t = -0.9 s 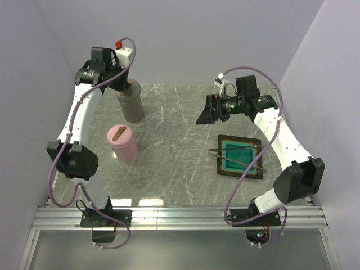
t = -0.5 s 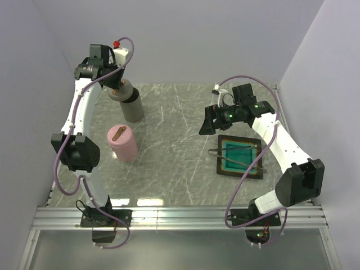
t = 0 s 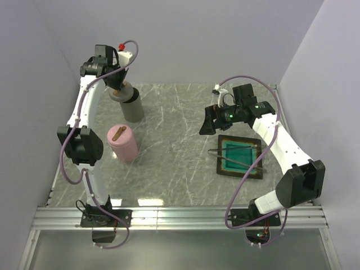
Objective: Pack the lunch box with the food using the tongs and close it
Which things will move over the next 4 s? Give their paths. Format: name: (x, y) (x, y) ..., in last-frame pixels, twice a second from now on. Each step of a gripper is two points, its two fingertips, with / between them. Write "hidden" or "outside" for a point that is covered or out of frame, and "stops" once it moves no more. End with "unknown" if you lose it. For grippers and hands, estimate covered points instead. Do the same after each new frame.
grey lid with brown handle: (121, 92) (126, 94) (129, 94) (129, 96) (127, 102) (124, 111) (123, 115) stops
grey cylindrical container: (132, 106) (132, 106) (132, 106) (132, 106) (130, 111) (128, 120) (127, 125) stops
robot's left gripper: (121, 87)/(122, 87) (126, 89)/(127, 89) (130, 90)/(130, 90) (130, 93)/(131, 93) (128, 98)/(128, 99) (125, 107)/(125, 108) (122, 111)/(126, 112) (117, 95)/(129, 101) (135, 84)/(152, 93)
robot's right gripper: (200, 133)/(211, 128) (199, 133)/(211, 128) (199, 134)/(211, 128) (199, 135)/(211, 129) (199, 135)/(211, 129) (199, 135)/(210, 129) (199, 135)/(210, 129) (199, 135)/(211, 129) (217, 118)/(232, 114)

